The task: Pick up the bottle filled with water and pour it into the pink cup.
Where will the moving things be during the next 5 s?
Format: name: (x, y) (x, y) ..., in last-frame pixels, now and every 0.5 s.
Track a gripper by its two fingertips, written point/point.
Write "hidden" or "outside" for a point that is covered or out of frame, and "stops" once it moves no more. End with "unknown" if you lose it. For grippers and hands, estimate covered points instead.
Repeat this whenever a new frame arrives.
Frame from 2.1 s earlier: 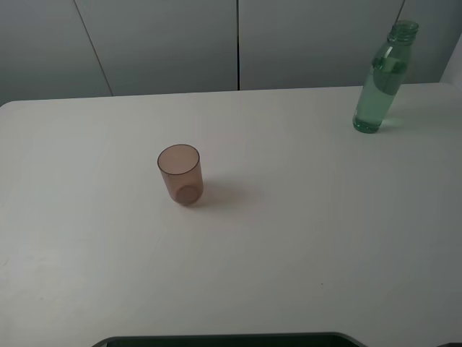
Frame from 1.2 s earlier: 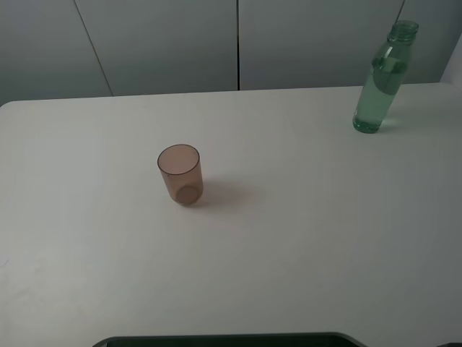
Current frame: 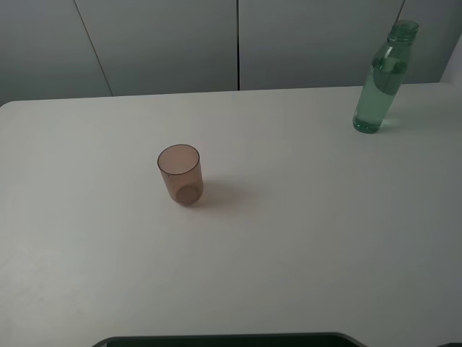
green transparent bottle: (383, 79) (383, 79) (383, 79) (383, 79) (383, 79) (383, 79) (383, 79) (386, 78) (389, 77) (386, 72) (366, 36)
black robot gripper: outside outside (449, 38)/(461, 35) (420, 51)/(442, 48) (392, 64)/(422, 61) (363, 78)/(401, 75) (360, 73)/(401, 71) (362, 75)/(402, 73) (364, 76)/(403, 75) (362, 70)/(401, 70) (343, 35)/(384, 32)

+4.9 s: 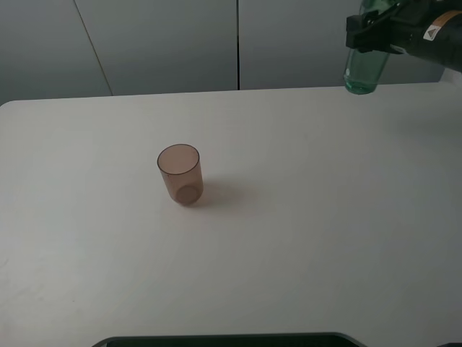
green transparent bottle: (373, 33) (331, 52) (290, 80) (270, 122) (271, 130) (263, 132) (256, 135) (248, 137) (241, 132) (241, 128) (243, 124)
black robot gripper: (350, 31)/(391, 30) (304, 58)/(347, 43) (264, 95)/(300, 64) (250, 144)/(270, 101) (253, 153)/(271, 109) (249, 156)/(261, 111) (244, 159)/(251, 113) (237, 161)/(240, 114) (232, 157)/(232, 109) (232, 153)/(230, 105) (234, 149)/(231, 100)

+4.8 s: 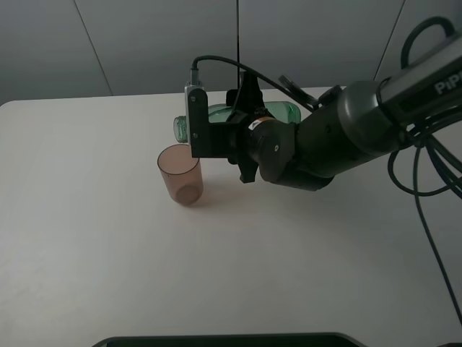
green transparent bottle: (240, 123) (247, 125) (247, 123) (247, 122) (247, 120) (246, 119) (243, 117) (240, 115) (239, 114) (239, 110) (238, 109)
black robot gripper: (230, 147)/(228, 99) (237, 150)/(233, 102) (238, 148)/(233, 100) (238, 146)/(232, 98) (238, 145)/(231, 97) (237, 144)/(229, 96) (236, 142)/(225, 94) (235, 141)/(222, 93) (234, 139)/(220, 91) (235, 136)/(220, 90) (234, 135)/(219, 89)

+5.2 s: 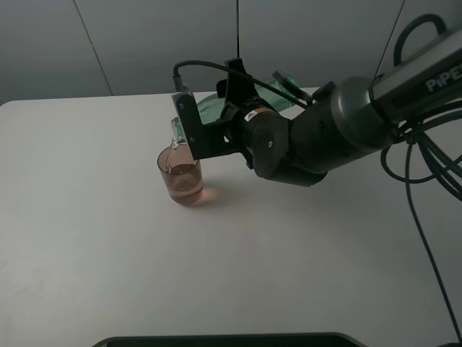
green transparent bottle: (238, 109) (238, 112) (238, 111) (238, 110) (237, 78) (259, 20) (331, 5) (332, 36) (323, 64) (335, 68) (339, 70)
black robot gripper: (234, 135)/(218, 89) (236, 137)/(219, 92) (236, 137)/(219, 91) (236, 135)/(219, 90) (230, 103)/(224, 51) (239, 47)/(263, 0) (303, 4)/(353, 4) (307, 32)/(349, 32) (302, 63)/(340, 62) (314, 66)/(352, 66) (314, 69)/(359, 69)

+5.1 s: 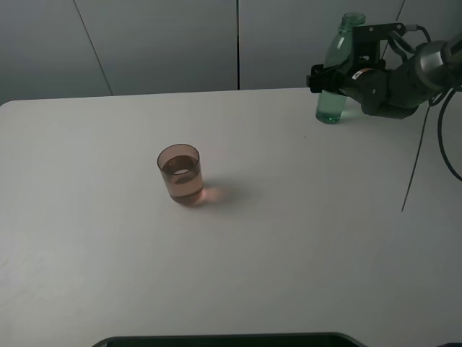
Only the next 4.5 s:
black robot gripper: (313, 70)/(361, 70) (328, 16)/(377, 15) outside outside outside outside outside outside outside outside

